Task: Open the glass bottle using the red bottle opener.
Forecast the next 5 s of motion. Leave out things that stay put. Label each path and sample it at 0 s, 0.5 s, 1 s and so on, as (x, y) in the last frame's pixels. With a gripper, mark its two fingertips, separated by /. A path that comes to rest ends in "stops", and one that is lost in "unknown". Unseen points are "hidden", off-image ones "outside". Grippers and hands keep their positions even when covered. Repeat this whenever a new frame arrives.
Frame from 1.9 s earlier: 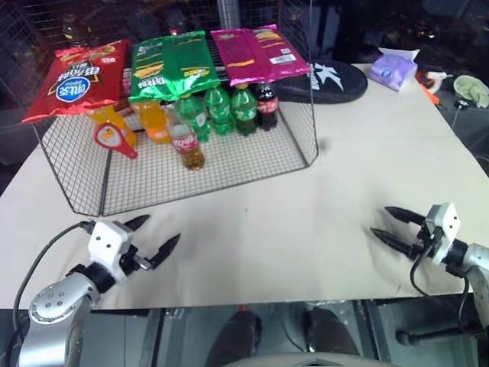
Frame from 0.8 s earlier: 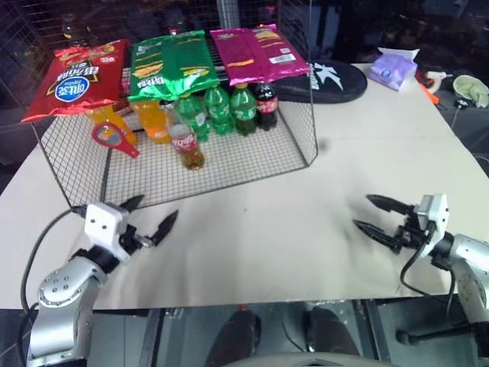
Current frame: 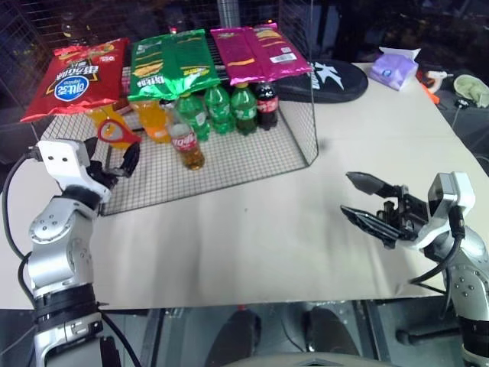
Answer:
red bottle opener: (118, 134) (117, 135) (119, 136) (120, 136) (120, 133) (138, 150) (224, 187) (249, 196) (252, 191) (264, 180) (323, 154)
metal bottle cap: (167, 103) (165, 102) (165, 102) (165, 102) (165, 102) (164, 102) (163, 102) (159, 103) stops
left gripper: (97, 137)/(138, 141) (102, 134)/(130, 134) (116, 137)/(125, 134) (119, 137)/(123, 133) (120, 134)/(124, 130) (139, 150)/(143, 146) (224, 185)/(228, 186) (249, 193)/(253, 195) (249, 187)/(255, 190) (240, 171)/(247, 177) (179, 149)/(205, 159)
right gripper: (345, 174)/(340, 206) (350, 171)/(342, 203) (350, 170)/(340, 201) (350, 170)/(339, 200) (350, 170)/(338, 200) (337, 179)/(326, 208) (283, 194)/(272, 220) (261, 205)/(249, 229) (259, 203)/(251, 218) (269, 195)/(265, 200) (321, 169)/(317, 172)

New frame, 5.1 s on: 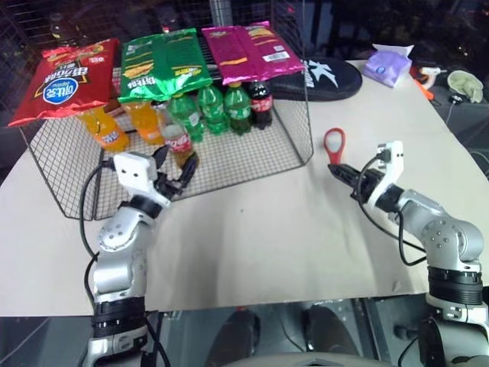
red bottle opener: (335, 148) (335, 149) (336, 152) (338, 152) (343, 149) (347, 147) (346, 148) (341, 145) (322, 128) (270, 152) (261, 144)
glass cola bottle: (177, 141) (176, 141) (176, 141) (193, 146) (225, 163) (251, 178) stops
metal bottle cap: (158, 103) (158, 103) (158, 103) (177, 111) (214, 130) (247, 148) stops
left gripper: (167, 145)/(196, 155) (160, 135)/(194, 142) (163, 134)/(192, 137) (183, 141)/(211, 143) (216, 152)/(244, 165) (240, 161)/(270, 183) (240, 145)/(271, 169) (244, 149)/(274, 169) (245, 151)/(270, 162) stops
right gripper: (332, 164)/(328, 166) (332, 165)/(328, 167) (333, 167)/(329, 169) (335, 167)/(331, 169) (340, 164)/(335, 166) (343, 162)/(338, 164) (343, 163)/(338, 164) (338, 160)/(333, 162) (323, 145)/(318, 148) (281, 153)/(277, 158) (273, 141)/(270, 151)

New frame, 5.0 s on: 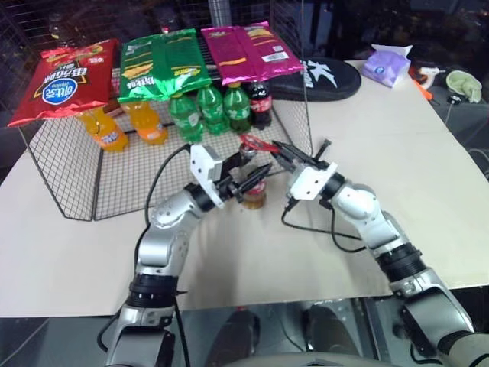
red bottle opener: (261, 144) (261, 147) (255, 145) (259, 138) (254, 135) (254, 132) (261, 141) (256, 144) (257, 145) (257, 141) (263, 128)
right gripper: (273, 141)/(270, 151) (273, 144)/(272, 153) (267, 142)/(266, 151) (274, 126)/(276, 138) (268, 121)/(272, 134) (268, 120)/(271, 133) (271, 139)/(270, 149) (266, 144)/(264, 152) (267, 141)/(266, 150) (269, 132)/(270, 143) (276, 116)/(278, 128)

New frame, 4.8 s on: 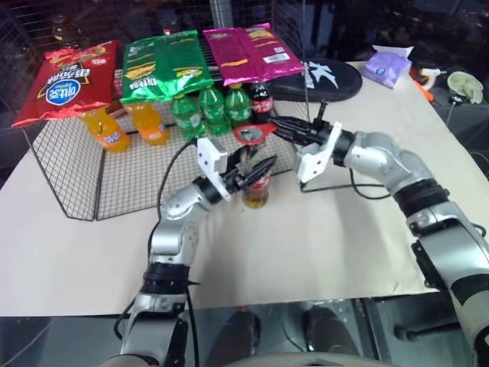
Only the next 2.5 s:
red bottle opener: (255, 133) (275, 122) (294, 110) (305, 132) (312, 183) (316, 207)
metal bottle cap: (251, 137) (242, 170) (233, 202) (230, 216) (232, 215) (234, 214)
left gripper: (250, 145)/(277, 155) (250, 147)/(279, 161) (249, 149)/(281, 167) (244, 154)/(271, 176) (217, 173)/(242, 194) (196, 195)/(223, 213)
right gripper: (269, 119)/(272, 131) (288, 113)/(288, 123) (307, 107)/(304, 116) (314, 137)/(309, 144) (324, 181)/(313, 193) (345, 192)/(324, 206)

